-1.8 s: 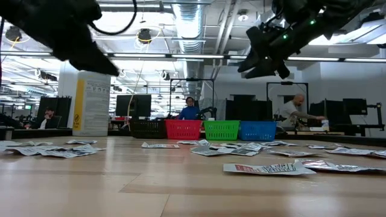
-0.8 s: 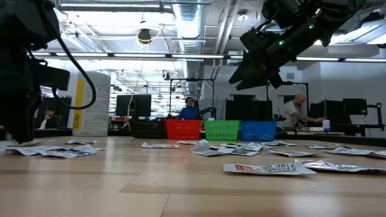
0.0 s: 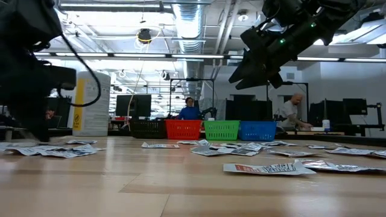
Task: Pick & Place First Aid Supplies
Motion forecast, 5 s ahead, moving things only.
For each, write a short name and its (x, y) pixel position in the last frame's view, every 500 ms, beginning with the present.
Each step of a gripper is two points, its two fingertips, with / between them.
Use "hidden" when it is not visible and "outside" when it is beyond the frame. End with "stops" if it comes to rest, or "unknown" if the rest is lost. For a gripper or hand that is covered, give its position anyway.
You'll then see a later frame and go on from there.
white first aid packet: (29, 136) (100, 88) (144, 34) (175, 29) (195, 24) (195, 27) (196, 28) (196, 29) (195, 31) (197, 36) (200, 37)
robot's left gripper: (48, 140)/(48, 140) (118, 89)/(118, 89) (154, 37)/(154, 37) (190, 28)/(190, 28) (200, 25)/(200, 25) (199, 30)/(199, 30) (200, 32)/(200, 32) (200, 32)/(200, 32) (200, 34)/(200, 34) (199, 37)/(199, 37) (199, 38)/(199, 37)
robot's right gripper: (229, 82)/(235, 88) (219, 58)/(224, 69) (212, 8)/(212, 21) outside/(208, 9) (210, 9)/(213, 26) (209, 18)/(213, 32) (209, 16)/(213, 32) (194, 26)/(201, 43) (190, 23)/(196, 36) (192, 30)/(196, 38) (208, 31)/(209, 33)

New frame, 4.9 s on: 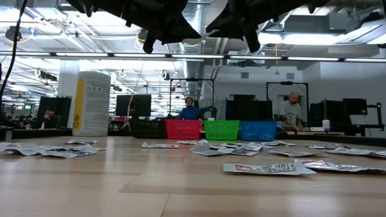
white first aid packet: (200, 37) (200, 36) (200, 36) (200, 36) (201, 39) (209, 53) (216, 68) (229, 84) (241, 100) (254, 117) hidden
robot's left gripper: (199, 38)/(199, 37) (199, 38)/(199, 37) (199, 38)/(199, 37) (199, 38)/(199, 37) (199, 38)/(199, 37) (190, 50)/(195, 46) (156, 43)/(160, 38) (142, 58)/(146, 54) (135, 66)/(139, 63) (131, 68)/(136, 65) (130, 81)/(134, 78)
robot's right gripper: (206, 31)/(208, 34) (207, 30)/(207, 31) (206, 28)/(208, 33) (206, 30)/(210, 39) (207, 30)/(207, 31) (207, 32)/(207, 32) (222, 58)/(222, 58) (244, 90)/(244, 90) (257, 101)/(257, 101) (252, 111)/(255, 113) (255, 78)/(258, 80)

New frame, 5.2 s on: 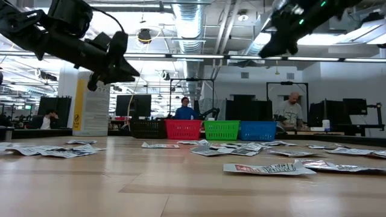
small white printed packet: (270, 143) (270, 143) (270, 143) (270, 143) (270, 143) (270, 143) (270, 143) (269, 143) (267, 142) (265, 141) (262, 140)
robot's left gripper: (136, 78)/(140, 74) (142, 45)/(142, 37) (97, 39)/(96, 34) (129, 64)/(130, 61) (148, 52)/(148, 50) (145, 51)/(145, 50) (139, 62)/(140, 60) (141, 62)/(142, 60) (145, 71)/(146, 69) stops
robot's right gripper: (258, 56)/(260, 58) (270, 18)/(268, 23) (268, 45)/(268, 50) (282, 72)/(282, 75) (251, 89)/(252, 89) (252, 95)/(252, 95) (262, 112)/(262, 113) (263, 122)/(264, 122) (260, 151)/(261, 148) (262, 156)/(263, 154) (258, 147)/(259, 146)

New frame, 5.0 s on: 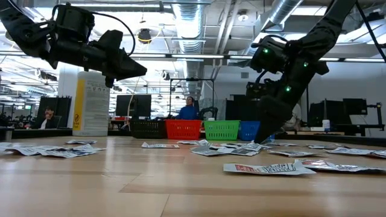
small white printed packet: (262, 140) (256, 142) stops
robot's right gripper: (258, 147)/(259, 146) (248, 119)/(249, 120) (268, 128)/(267, 129) (265, 135)/(262, 134) (260, 136)/(260, 136) (260, 136)/(260, 136) (260, 136)/(260, 136) (267, 142)/(267, 142) (261, 139)/(261, 140) stops

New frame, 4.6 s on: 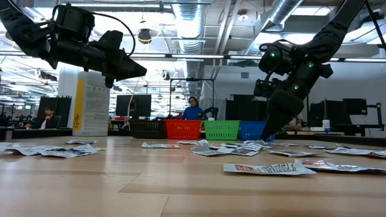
small white printed packet: (256, 142) (253, 142) (250, 142) (248, 141) (246, 140) (226, 132) (224, 120) (222, 108) (216, 107) (215, 111) (215, 114)
robot's right gripper: (261, 139)/(261, 140) (261, 139)/(261, 139) (260, 141)/(260, 142) (258, 152)/(258, 152) (252, 147)/(252, 147) (231, 128)/(231, 128) (213, 103)/(213, 103) (224, 99)/(224, 99) (222, 104)/(222, 104) (210, 88)/(210, 88) (221, 103)/(221, 103)

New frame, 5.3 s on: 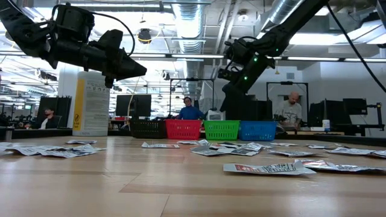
small flat white packet: (285, 144) (285, 144) (285, 144) (285, 144) (284, 144) (284, 144) (283, 144) (270, 134) (237, 111) (212, 94) (212, 102)
robot's right gripper: (220, 111)/(220, 111) (221, 113)/(221, 113) (224, 107)/(225, 107) (246, 104)/(246, 105) (278, 129)/(275, 130) (284, 137)/(281, 137) (291, 158)/(287, 157) (282, 151)/(282, 151) (237, 118)/(237, 118) (208, 87)/(208, 87) (213, 111)/(213, 111)

